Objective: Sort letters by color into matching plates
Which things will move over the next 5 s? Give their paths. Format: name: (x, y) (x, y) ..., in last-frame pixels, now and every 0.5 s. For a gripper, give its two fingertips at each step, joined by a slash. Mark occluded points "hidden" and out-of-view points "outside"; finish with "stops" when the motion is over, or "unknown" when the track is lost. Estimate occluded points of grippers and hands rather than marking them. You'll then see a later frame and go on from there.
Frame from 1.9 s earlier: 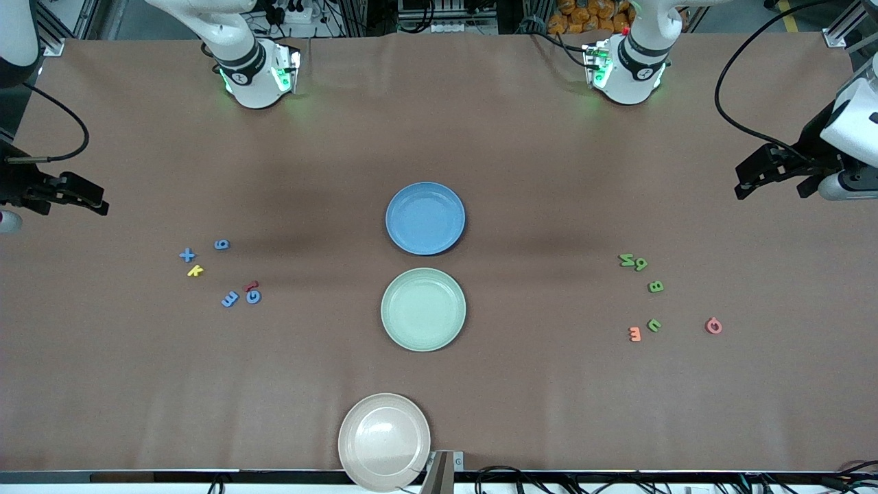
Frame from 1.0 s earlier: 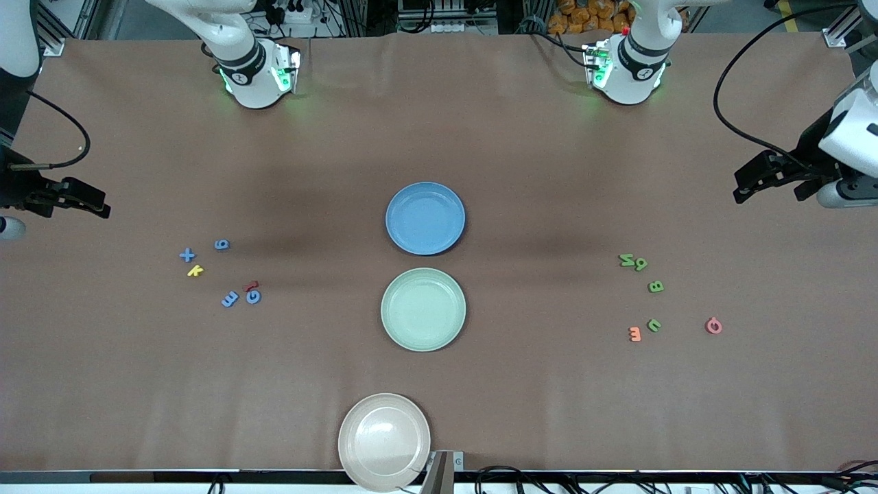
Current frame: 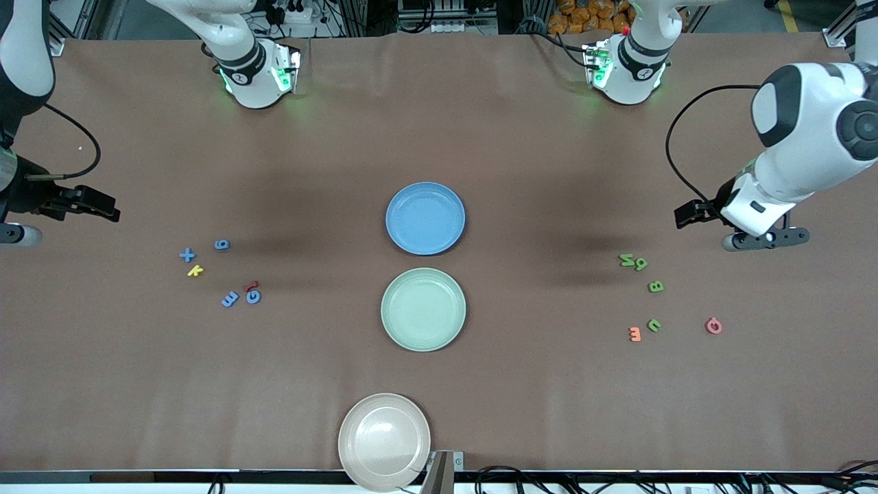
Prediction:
robot's left gripper: (680, 226)/(722, 222) (662, 232)/(701, 228) (656, 246)/(694, 243) (664, 244)/(702, 254) (658, 240)/(693, 259) (646, 235)/(676, 258) (628, 245)/(655, 269) (629, 249)/(657, 272) (627, 252)/(655, 275) (617, 259)/(645, 282) (618, 260)/(646, 283)
robot's right gripper: (68, 216)/(117, 217) (87, 222)/(134, 223) (103, 222)/(148, 222) (126, 213)/(169, 214) (131, 211)/(172, 212) (140, 213)/(180, 213) (159, 226)/(197, 226) (189, 236)/(223, 236) (197, 241)/(231, 240) (202, 244)/(230, 242) (205, 244)/(232, 242)

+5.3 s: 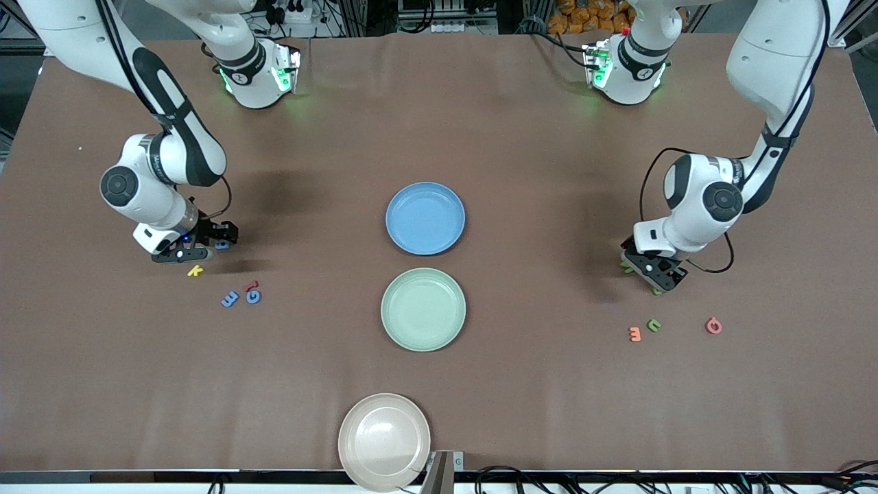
green letter P: hidden (641, 266) (641, 266) (641, 266) (641, 267) (641, 269) (621, 279) (587, 289) (502, 287) (468, 298) (438, 288)
robot's left gripper: (627, 260)/(655, 284) (634, 257)/(662, 280) (632, 253)/(660, 277) (630, 253)/(658, 276) (632, 258)/(652, 273) (636, 263)/(646, 271) (626, 271)/(636, 277) (578, 289)/(589, 292) (490, 286)/(501, 286) (460, 300)/(470, 299) (427, 289)/(440, 288)
robot's right gripper: (208, 242)/(234, 240) (213, 242)/(236, 239) (212, 242)/(235, 240) (211, 246)/(231, 244) (215, 247)/(229, 245) (218, 246)/(231, 244) (255, 241)/(269, 241) (318, 223)/(332, 225) (365, 212)/(378, 216) (388, 210)/(401, 214) (392, 208)/(415, 218)

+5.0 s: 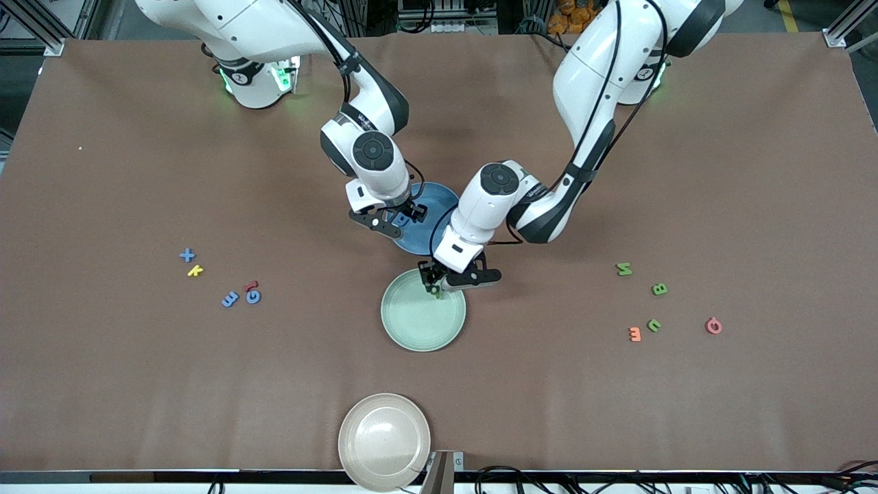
green letter N: (623, 269) (623, 269) (623, 269) (623, 269) (623, 269) (623, 269) (623, 269) (626, 271) (631, 275) (627, 281) (587, 295)
robot's left gripper: (427, 289)/(440, 288) (447, 298)/(482, 293) (533, 286)/(572, 287) (597, 251)/(635, 252) (618, 247)/(655, 245) (614, 256)/(649, 254) (611, 264)/(646, 263) (615, 268)/(644, 267) (626, 271)/(639, 271) (623, 278)/(636, 277) (576, 293)/(589, 291)
robot's right gripper: (392, 208)/(415, 218) (367, 216)/(398, 228) (321, 248)/(354, 255) (274, 270)/(308, 270) (241, 289)/(273, 281) (239, 303)/(269, 291) (238, 308)/(265, 296) (240, 306)/(262, 297) (246, 304)/(260, 298) (245, 303)/(258, 298) (256, 301)/(269, 297)

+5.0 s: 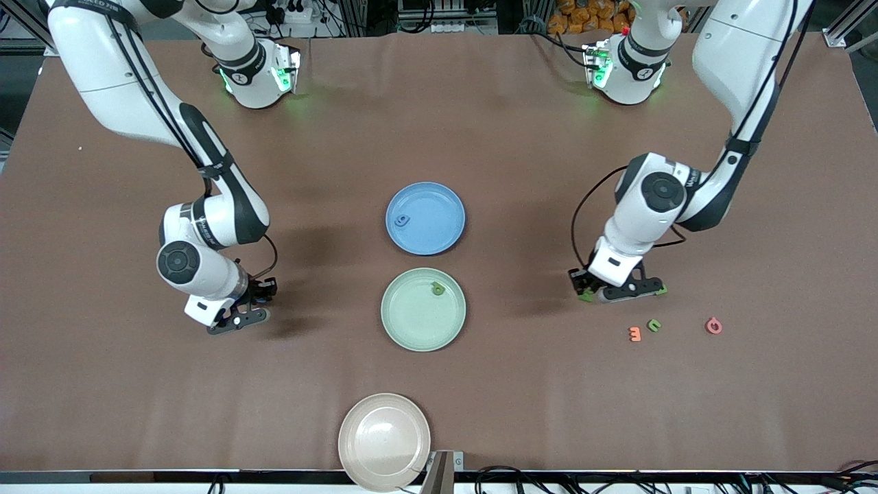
green letter N: (587, 295) (500, 297) (457, 309) (441, 323) stops
robot's left gripper: (576, 293)/(589, 291) (484, 295)/(496, 291) (446, 303)/(458, 299) (444, 315)/(472, 305) (524, 340)/(556, 325) (604, 327)/(639, 319) (651, 284)/(686, 281) (645, 280)/(681, 278) (665, 289)/(700, 283) (643, 298)/(677, 289) (646, 293)/(680, 285)
robot's right gripper: (256, 301)/(269, 297) (290, 293)/(303, 291) (330, 273)/(343, 272) (369, 243)/(382, 244) (401, 212)/(414, 214) (395, 208)/(422, 213) (352, 237)/(387, 242) (265, 276)/(302, 278) (208, 284)/(245, 292) (206, 284)/(237, 300) (216, 283)/(243, 300)

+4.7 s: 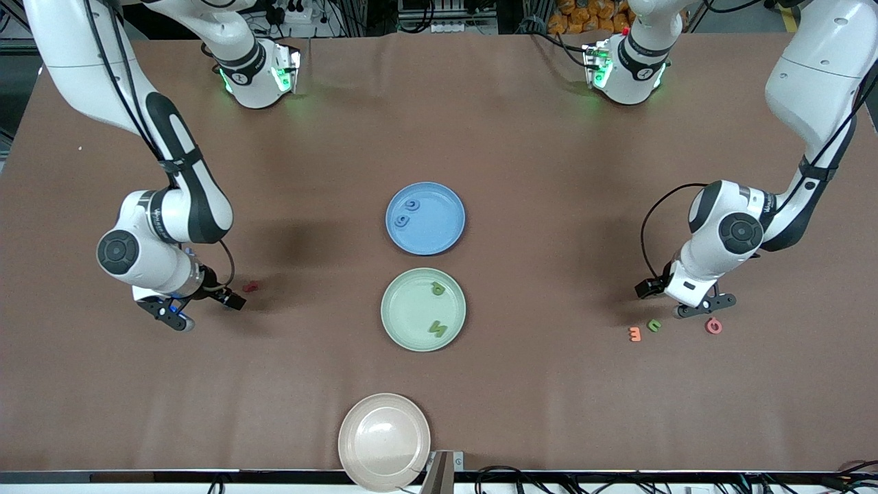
blue letter E: hidden hidden hidden (229, 301) (227, 302) (230, 302) hidden hidden hidden hidden (397, 250)
robot's left gripper: (643, 296)/(677, 288) (646, 293)/(679, 285) (658, 293)/(673, 289) (657, 301)/(670, 298) (620, 313)/(632, 308) (535, 309)/(546, 303) (483, 300)/(495, 294) (460, 316)/(472, 310) (447, 320)/(458, 313) (442, 324)/(471, 307) (484, 342)/(515, 324)
robot's right gripper: (213, 285)/(241, 302) (218, 283)/(243, 299) (223, 286)/(244, 300) (224, 288)/(242, 299) (225, 292)/(238, 299) (229, 294)/(237, 298) (239, 293)/(248, 297) (290, 285)/(299, 289) (324, 276)/(332, 281) (362, 261)/(370, 267) (398, 239)/(406, 245)

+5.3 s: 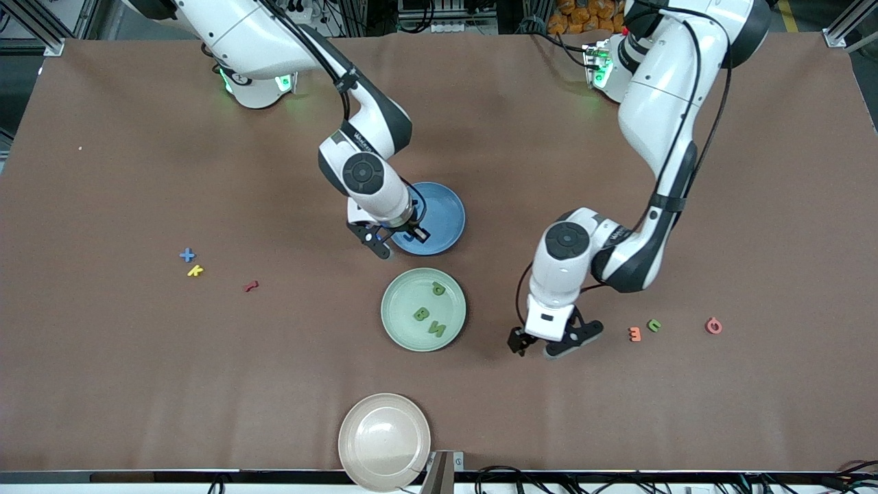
robot's left gripper: (521, 354)/(554, 337) (566, 344)/(600, 331) (604, 333)/(635, 312) (631, 336)/(656, 309) (640, 332)/(660, 304) (653, 334)/(670, 304) (654, 333)/(669, 303) (650, 335)/(665, 308) (656, 331)/(662, 321) (658, 335)/(664, 324) (649, 346)/(654, 335)
robot's right gripper: (412, 227)/(419, 234) (420, 216)/(433, 228) (402, 218)/(426, 241) (317, 234)/(348, 253) (237, 248)/(274, 252) (184, 264)/(220, 247) (163, 263)/(191, 239) (177, 264)/(196, 242) (181, 263)/(198, 244) (183, 262)/(195, 249) (184, 261)/(192, 253)

